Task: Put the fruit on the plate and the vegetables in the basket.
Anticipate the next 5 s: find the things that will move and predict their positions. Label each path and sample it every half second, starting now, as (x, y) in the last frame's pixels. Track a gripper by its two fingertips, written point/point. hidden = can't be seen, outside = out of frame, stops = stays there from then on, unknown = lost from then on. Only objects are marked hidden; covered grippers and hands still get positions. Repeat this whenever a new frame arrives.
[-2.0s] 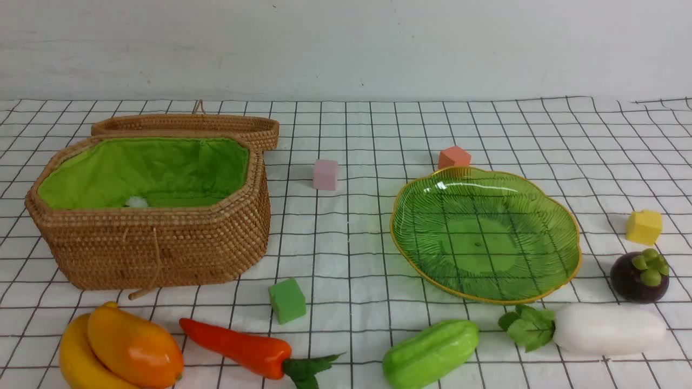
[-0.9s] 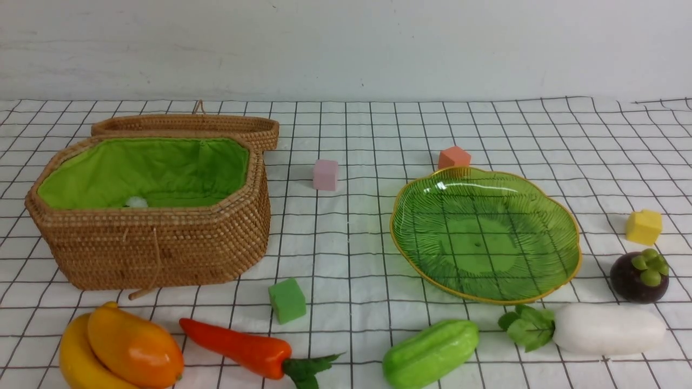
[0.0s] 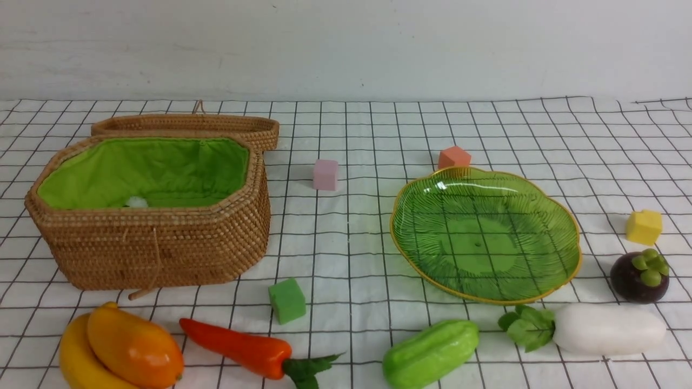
orange mango: (135, 346) (135, 346) (135, 346) (135, 346) (148, 350) (149, 353) (176, 329) (230, 301) (326, 268) (422, 235) (432, 231)
robot's left gripper: outside outside (49, 315)/(94, 293) (100, 336)/(161, 302) (109, 350)/(163, 322) (114, 349)/(160, 326) (108, 331)/(155, 307) (230, 262)/(271, 236) (430, 186)/(468, 168) (419, 176)/(475, 160) (239, 62)/(302, 54)

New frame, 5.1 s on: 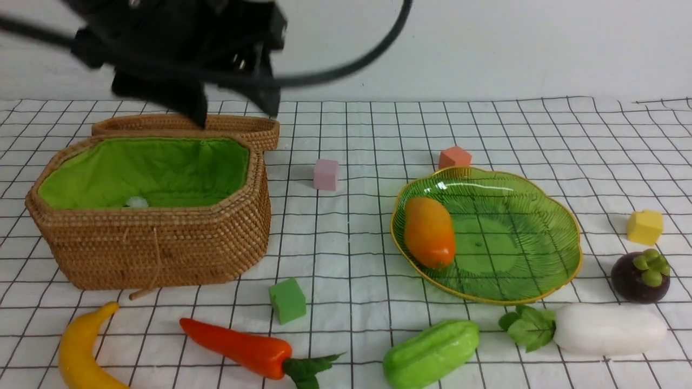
yellow banana: (84, 359) (84, 359) (88, 353) (125, 283) (242, 103) (350, 157) (457, 211) (479, 221) stops
orange carrot with leaves: (256, 352) (256, 352) (256, 352) (256, 352) (256, 352) (256, 352) (256, 352) (256, 352) (256, 352) (252, 359) (221, 309)
robot's left gripper: (200, 116)/(265, 112) outside/(96, 377) outside/(112, 388) (91, 338)/(121, 314) (290, 116)/(319, 103) (463, 213)/(493, 210) (429, 122)/(486, 108) (206, 152)/(262, 163) (206, 362)/(251, 333) (244, 379)/(275, 353) (153, 206)/(195, 198)

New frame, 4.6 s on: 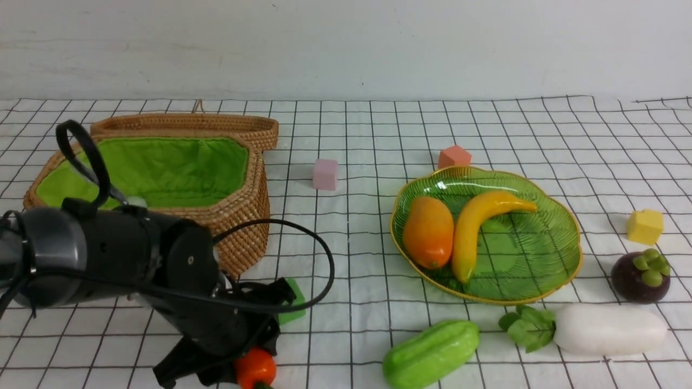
orange carrot with leaves: (250, 362) (210, 290) (171, 217) (142, 164) (142, 164) (142, 164) (139, 154) (133, 133) (135, 131) hidden hidden
robot's left gripper: (243, 373)/(272, 352) (70, 129)/(115, 121) (105, 143)/(149, 133) outside/(43, 76) (54, 122)/(57, 121) (108, 145)/(157, 139) (122, 164)/(150, 161) (100, 120)/(126, 102) (118, 156)/(140, 123) (139, 60)/(178, 35) (11, 157)/(11, 157)

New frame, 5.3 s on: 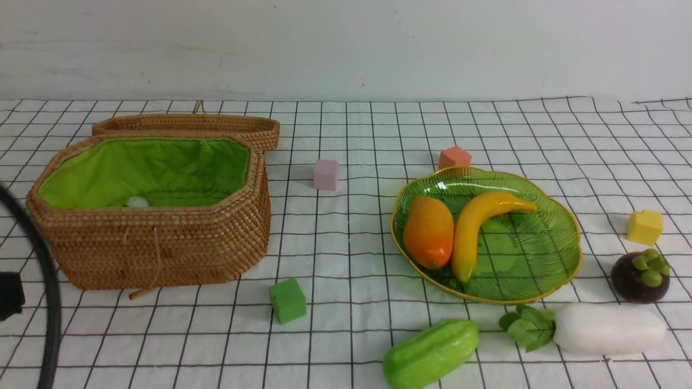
purple mangosteen: (640, 277) (640, 277) (640, 277) (640, 277) (640, 277) (640, 277) (640, 277) (640, 277) (640, 277) (642, 238) (560, 236)
robot's left gripper: (3, 283)/(3, 283) (2, 330)/(2, 330) outside outside stops
robot's right gripper: outside outside outside outside outside outside outside (672, 233)/outside (634, 250)/(688, 271) (612, 244)/(658, 262) (526, 204)/(567, 215)

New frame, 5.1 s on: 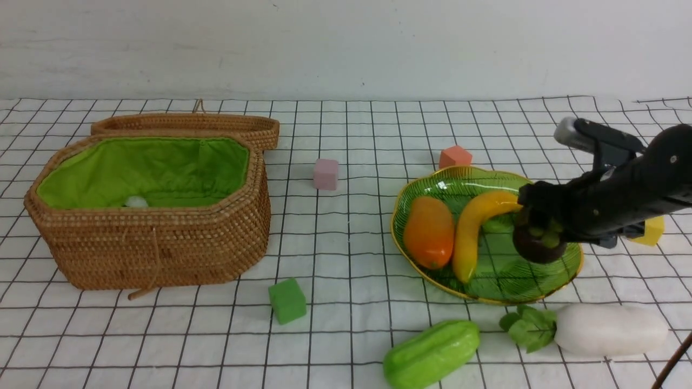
white radish with leaves: (590, 328) (590, 328) (606, 252) (626, 157) (535, 90) (277, 67) (205, 117) (214, 171) (214, 164) stops
robot's right gripper: (519, 222)/(559, 233) (567, 225)/(619, 250) (621, 304)/(649, 359) (589, 290)/(618, 333) outside outside (177, 96)/(219, 88) (153, 63)/(215, 47) (220, 218)/(254, 177) (427, 365)/(405, 318) outside/(421, 358)

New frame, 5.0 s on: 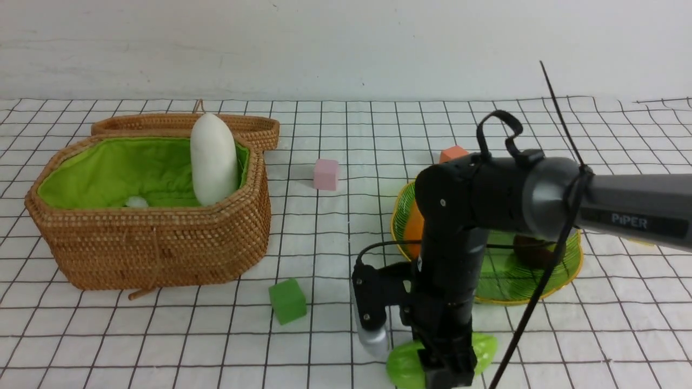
green cucumber: (440, 360) (260, 209) (137, 142) (144, 175) (149, 202) stops
robot's right gripper: outside/(421, 358) (136, 130)/(160, 100) (112, 148)/(143, 128) (93, 155)/(136, 119) (329, 107)/(329, 106) (575, 164)/(575, 164) (590, 161)/(591, 161) outside outside outside outside

